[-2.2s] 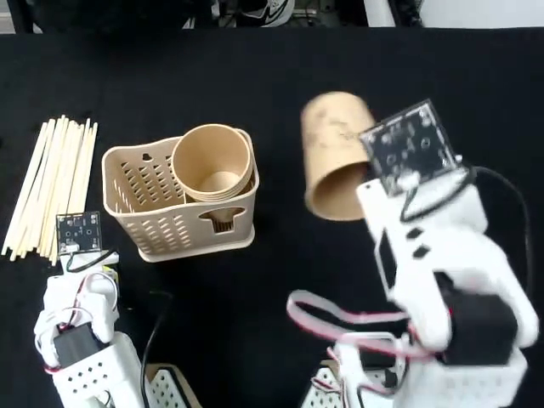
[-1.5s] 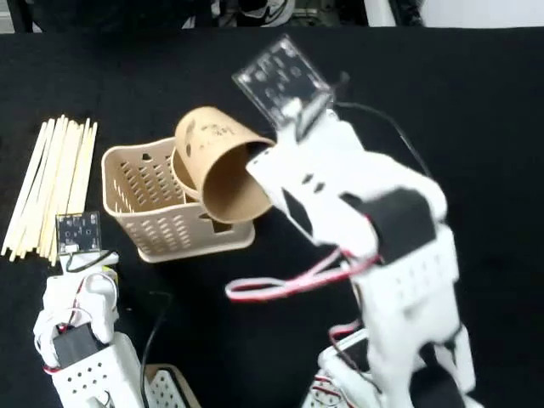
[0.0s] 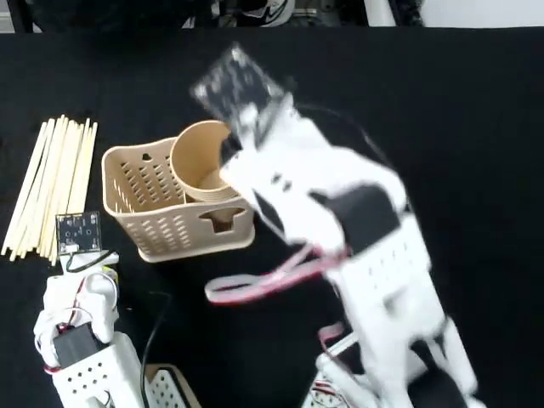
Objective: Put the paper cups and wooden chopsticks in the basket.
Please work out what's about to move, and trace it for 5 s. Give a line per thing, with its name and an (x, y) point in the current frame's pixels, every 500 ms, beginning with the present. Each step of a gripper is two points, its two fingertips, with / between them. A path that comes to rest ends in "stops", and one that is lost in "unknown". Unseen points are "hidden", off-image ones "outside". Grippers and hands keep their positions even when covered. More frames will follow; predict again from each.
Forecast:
wooden chopsticks: (58, 187) (58, 187) (58, 187) (58, 187) (58, 187) (58, 187) (57, 187) (54, 184) (42, 177) (31, 170) (7, 157)
wooden chopstick: (63, 190) (63, 190) (63, 190) (63, 190) (63, 190) (63, 190) (63, 190) (60, 188) (52, 186) (44, 184) (40, 184)
left gripper: (95, 259)/(109, 259) (95, 259)/(109, 259) (95, 259)/(109, 259) (70, 248)/(85, 247) (38, 207)/(56, 204) (28, 163)/(51, 159) (46, 167)/(68, 165) (51, 165)/(65, 164) (40, 159)/(51, 157) (29, 153)/(37, 151) (4, 130)/(12, 128)
right gripper: (224, 146)/(235, 136) (231, 153)/(246, 144) (238, 160)/(258, 151) (299, 167)/(314, 158) (324, 179)/(337, 172) (320, 188)/(332, 182) stops

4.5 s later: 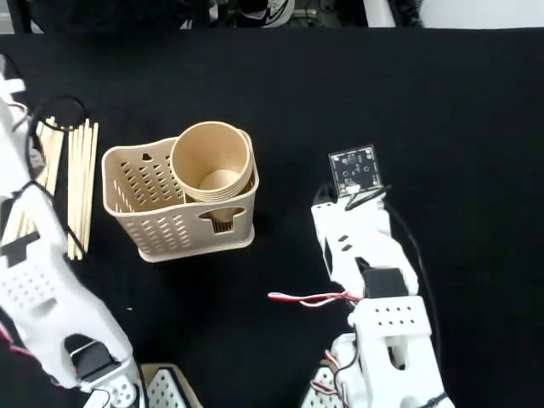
wooden chopsticks: (31, 170) (7, 157) (2, 157) (5, 172) (23, 131) (54, 97) (91, 109) (123, 134) (155, 160) (169, 169) (172, 168)
wooden chopstick: (44, 184) (40, 184) (46, 180) (54, 171) (89, 153) (128, 143) (128, 143) (128, 143) (128, 143) (128, 143) (123, 145)
left gripper: (29, 153)/(37, 151) (4, 130)/(12, 128) (0, 117)/(7, 115) outside (8, 102)/(17, 92) (51, 105)/(63, 99) (90, 121)/(103, 115) (88, 116)/(103, 107) (86, 111)/(104, 98) (94, 118)/(112, 106) (104, 129)/(116, 123)

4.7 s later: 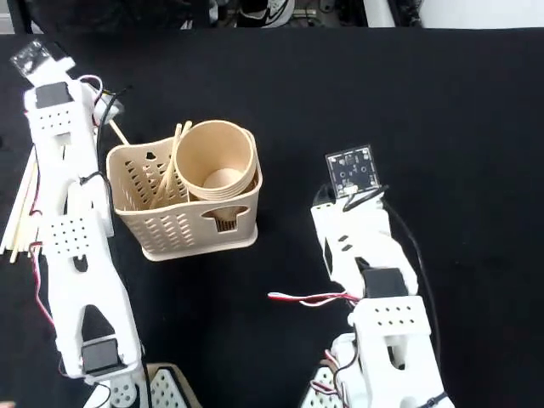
wooden chopstick: (128, 143) (121, 146) (95, 129) (49, 98) (45, 103) (76, 112) (117, 135) (138, 182) (147, 206) stops
left gripper: (100, 124)/(117, 114) (107, 133)/(115, 128) (76, 107)/(84, 103) (39, 88)/(49, 84) (37, 98)/(48, 94) (72, 116)/(81, 112) (105, 135)/(125, 129) (55, 142)/(89, 134) (7, 151)/(33, 145) (19, 167)/(46, 165) (24, 169)/(45, 167)

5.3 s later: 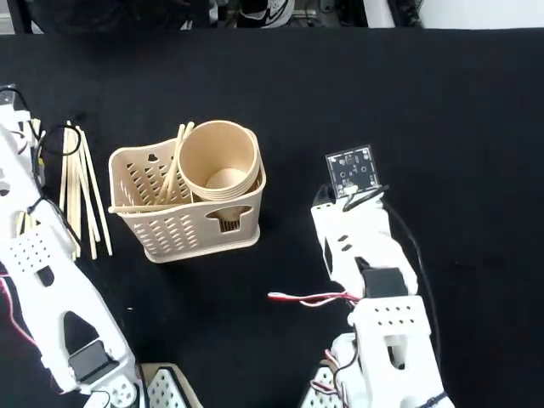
wooden chopsticks: (34, 185) (19, 175) (27, 145) (29, 123) (27, 116) (65, 114) (120, 124) (160, 146) (169, 167) stops
wooden chopstick: (41, 190) (27, 183) (36, 174) (92, 233) (97, 235) stops
left gripper: (27, 170)/(44, 168) (14, 161)/(24, 160) (22, 124)/(36, 121) (22, 117)/(36, 114) (9, 106)/(24, 100) (67, 125)/(85, 119) (94, 142)/(128, 134) (62, 143)/(98, 133) (8, 137)/(29, 128) (28, 152)/(45, 145) (48, 166)/(61, 162)

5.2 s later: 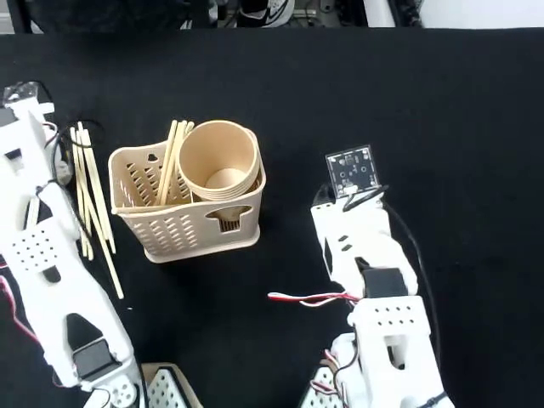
wooden chopsticks: (65, 192) (58, 187) (48, 177) (37, 167) (48, 134) (102, 160) (144, 204) (146, 208) stops
wooden chopstick: (68, 194) (64, 196) (73, 210) (82, 224) (133, 174) (148, 176) stops
left gripper: (56, 172)/(68, 169) (49, 167)/(60, 164) (34, 154)/(45, 150) (19, 141)/(31, 136) (28, 126)/(39, 119) (80, 133)/(104, 125) (79, 139)/(117, 131) (31, 154)/(60, 149) (5, 167)/(29, 163) (10, 173)/(33, 169) (8, 172)/(20, 170)

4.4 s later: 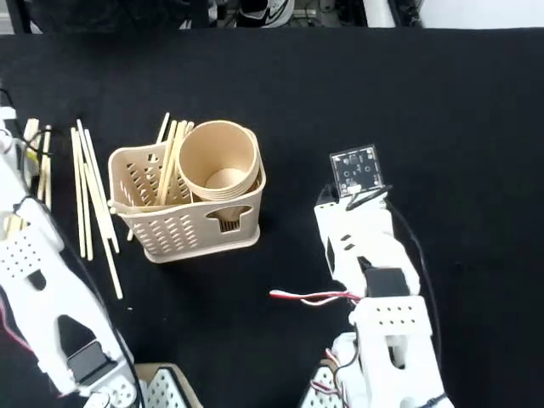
wooden chopsticks: (19, 184) (15, 185) (3, 185) (3, 167) (3, 174) (24, 139) (37, 148) (38, 143) (83, 108) (127, 132) (153, 172)
left gripper: (10, 173)/(36, 168) (10, 173)/(24, 171) (0, 168)/(7, 165) outside outside (0, 70)/(10, 59) (14, 109)/(29, 102) (9, 119)/(27, 109) (63, 99)/(78, 91) (77, 114)/(98, 106) (2, 132)/(34, 117)

